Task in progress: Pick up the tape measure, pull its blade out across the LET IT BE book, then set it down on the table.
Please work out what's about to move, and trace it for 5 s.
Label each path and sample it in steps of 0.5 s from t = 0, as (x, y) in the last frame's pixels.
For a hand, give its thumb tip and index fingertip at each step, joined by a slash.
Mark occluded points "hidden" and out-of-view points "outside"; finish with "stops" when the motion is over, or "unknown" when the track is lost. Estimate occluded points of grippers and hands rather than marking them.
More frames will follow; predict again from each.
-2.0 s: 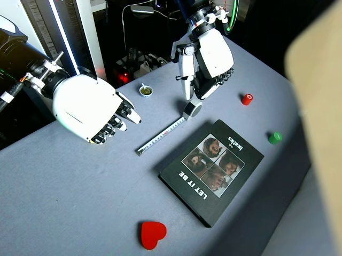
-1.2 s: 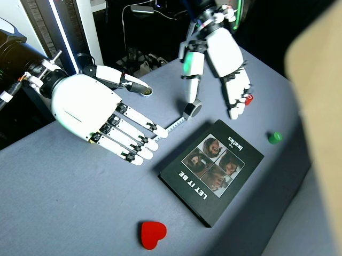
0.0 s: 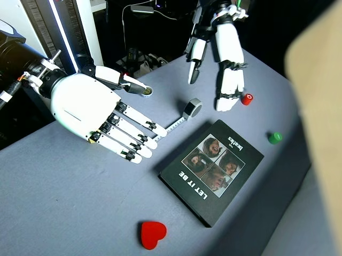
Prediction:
grey tape measure: (192, 109) (192, 109) (192, 109) (192, 109) (192, 109) (192, 109) (194, 108) (200, 105) (209, 103) (221, 102) (231, 102)
left robot hand: (147, 91)/(166, 134) (146, 90)/(166, 133) (146, 90)/(167, 133) (146, 90)/(167, 133) (145, 90)/(166, 133) (145, 90)/(167, 132) (147, 90)/(169, 133) (151, 91)/(175, 133) (164, 96)/(191, 133) (190, 107)/(219, 132) (202, 118)/(229, 134)
right robot hand: (191, 83)/(219, 110) (187, 87)/(211, 113) (185, 91)/(207, 116) (183, 94)/(203, 119) (183, 97)/(202, 121) (185, 100)/(200, 122) (189, 100)/(201, 120) (195, 99)/(205, 116) (203, 98)/(212, 114) (215, 97)/(224, 114) (224, 98)/(233, 115)

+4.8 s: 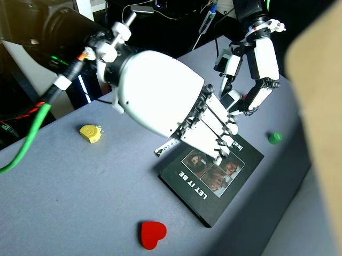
grey tape measure: (229, 101) (234, 103) stops
left robot hand: (206, 113)/(237, 131) (197, 126)/(217, 139) (194, 132)/(212, 144) (195, 134)/(213, 146) (194, 135)/(211, 146) (192, 137)/(208, 147) (190, 139)/(207, 150) (190, 139)/(207, 149) (192, 139)/(206, 149) stops
right robot hand: (222, 97)/(231, 114) (227, 99)/(237, 115) stops

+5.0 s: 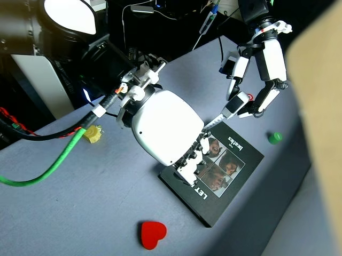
left robot hand: (193, 139)/(206, 151) (185, 148)/(198, 163) (179, 152)/(193, 169) (173, 157)/(188, 175) (168, 160)/(184, 180) (168, 158)/(188, 179) (168, 156)/(191, 179) (173, 148)/(199, 173) (172, 146)/(196, 166) (176, 144)/(200, 161) (177, 144)/(201, 160)

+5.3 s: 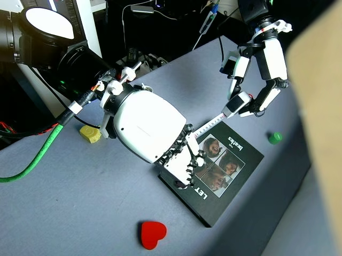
left robot hand: (176, 144)/(200, 161) (180, 140)/(196, 155) (181, 139)/(193, 152) (178, 142)/(191, 155) (170, 151)/(185, 167) (162, 160)/(177, 177) (156, 168)/(173, 185) (150, 176)/(168, 193) (137, 192)/(156, 211) (124, 208)/(144, 230) (129, 199)/(150, 234)

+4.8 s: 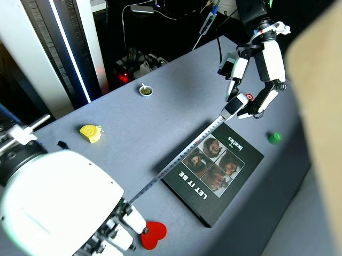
grey tape measure: (235, 106) (234, 106) (239, 109) (248, 113) (253, 115) (258, 115) (260, 115) (258, 115) (257, 117) (257, 117) (254, 115)
left robot hand: (123, 209)/(143, 231) (138, 183)/(161, 237) (150, 151)/(177, 220) (151, 120)/(182, 180) (142, 105)/(172, 155) (133, 94)/(161, 136) (126, 95)/(155, 134) (125, 93)/(153, 132) stops
right robot hand: (228, 101)/(239, 117) (228, 101)/(239, 117) (233, 103)/(244, 119) (241, 108)/(253, 123) (246, 109)/(257, 124) (250, 110)/(262, 124) (253, 110)/(265, 123) (251, 110)/(261, 123) (250, 112)/(261, 125) (251, 113)/(261, 125) (248, 110)/(258, 124)

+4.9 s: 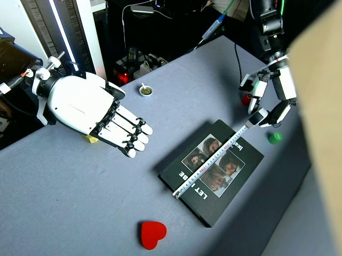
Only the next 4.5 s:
grey tape measure: (256, 117) (245, 107) (233, 97) (219, 95) (213, 98) (213, 103) (215, 109) (216, 112) stops
left robot hand: (125, 95)/(152, 132) (125, 95)/(152, 133) (125, 96)/(152, 133) (125, 96)/(152, 133) (125, 96)/(152, 133) (125, 96)/(152, 133) (124, 96)/(152, 133) (124, 97)/(151, 133) (113, 109)/(124, 125) (115, 113)/(124, 125)
right robot hand: (250, 113)/(260, 126) (239, 102)/(248, 116) (229, 91)/(236, 105) (215, 90)/(222, 104) (209, 93)/(216, 107) (210, 96)/(220, 111) (221, 98)/(242, 117) (243, 98)/(281, 119) (215, 96)/(236, 106) (174, 90)/(192, 94)

